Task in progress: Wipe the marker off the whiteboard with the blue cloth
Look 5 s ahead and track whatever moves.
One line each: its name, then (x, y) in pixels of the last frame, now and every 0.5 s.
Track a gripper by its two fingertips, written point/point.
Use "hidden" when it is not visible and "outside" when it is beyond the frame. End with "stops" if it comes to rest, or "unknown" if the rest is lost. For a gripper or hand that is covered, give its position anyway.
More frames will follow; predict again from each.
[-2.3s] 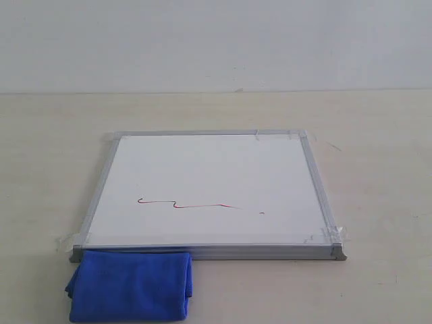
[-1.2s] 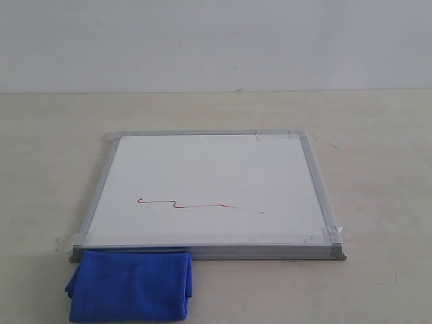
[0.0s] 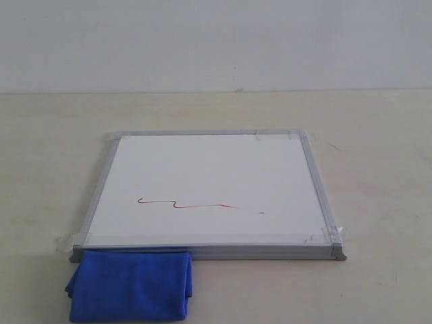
blue cloth: (130, 286) (130, 286) (130, 286) (130, 286) (130, 286) (130, 286) (130, 286) (130, 285) (131, 285) (161, 198) (171, 160)
black robot gripper: outside outside outside (163, 323)/(183, 247) (154, 322)/(172, 252) (145, 321)/(161, 256) (137, 320)/(151, 261) (136, 318)/(148, 268) (137, 304)/(144, 277) (164, 209)/(171, 193) (169, 170)/(176, 157)

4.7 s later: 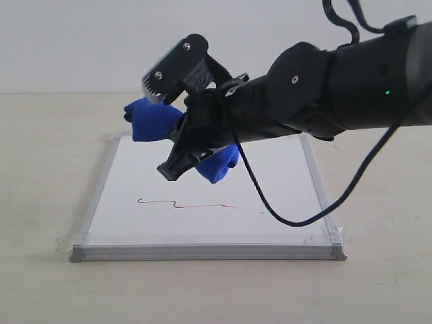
blue cloth: (181, 140) (164, 174) (153, 201) (187, 184) (164, 201) (135, 215) (128, 212) (121, 210) (158, 179) (182, 179) (203, 184)
black robot gripper: (182, 148)/(190, 135) (161, 184)/(167, 171) (149, 211)/(156, 198) (182, 195)/(188, 183) (159, 212)/(165, 200) (132, 226)/(138, 213) (125, 223)/(132, 210) (119, 219)/(125, 207) (153, 186)/(160, 175) (176, 187)/(183, 176) (196, 195)/(202, 183)

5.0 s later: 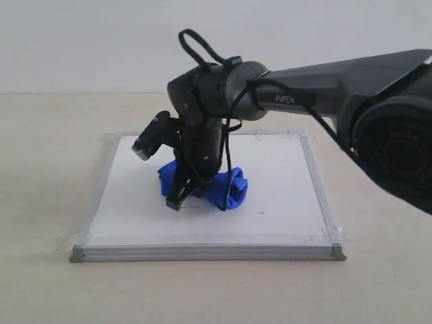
blue cloth: (203, 184) (214, 187) (214, 194) (213, 202) (218, 208) (224, 213) (236, 213) (263, 200) (273, 195) (270, 170) (255, 172)
black robot gripper: (196, 195)/(202, 183) (206, 196)/(212, 184) (206, 204)/(213, 192) (207, 213)/(214, 200) (212, 220)/(219, 207) (219, 225)/(225, 213) (232, 225)/(238, 213) (256, 212)/(261, 199) (266, 208)/(270, 195) (262, 180)/(268, 168) (250, 182)/(256, 170)

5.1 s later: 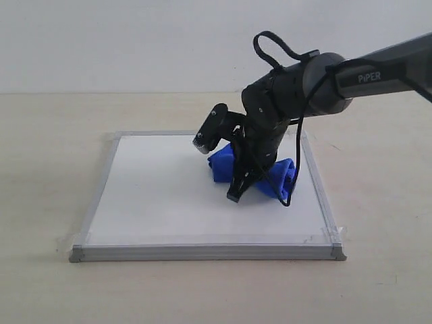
blue cloth: (252, 173) (219, 184) (335, 147) (354, 170) (351, 186) (347, 189) stops
black robot gripper: (248, 183)/(254, 171) (217, 194)/(223, 181) (326, 148)/(338, 144) (344, 172)/(357, 168) (341, 188)/(355, 184) (333, 190)/(359, 186) (326, 145)/(372, 142) (328, 186)/(359, 181) (335, 159)/(347, 156) (325, 175)/(335, 172) (334, 156)/(345, 153)

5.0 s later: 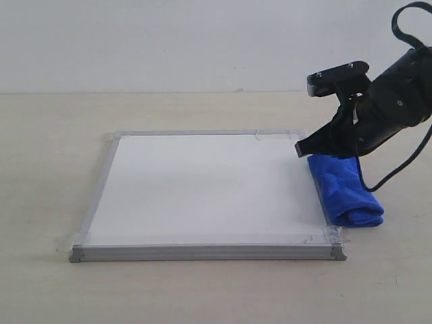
black robot gripper: (334, 156)/(345, 153) (337, 179)/(348, 176) (364, 160)/(376, 158) outside outside outside outside outside outside outside outside

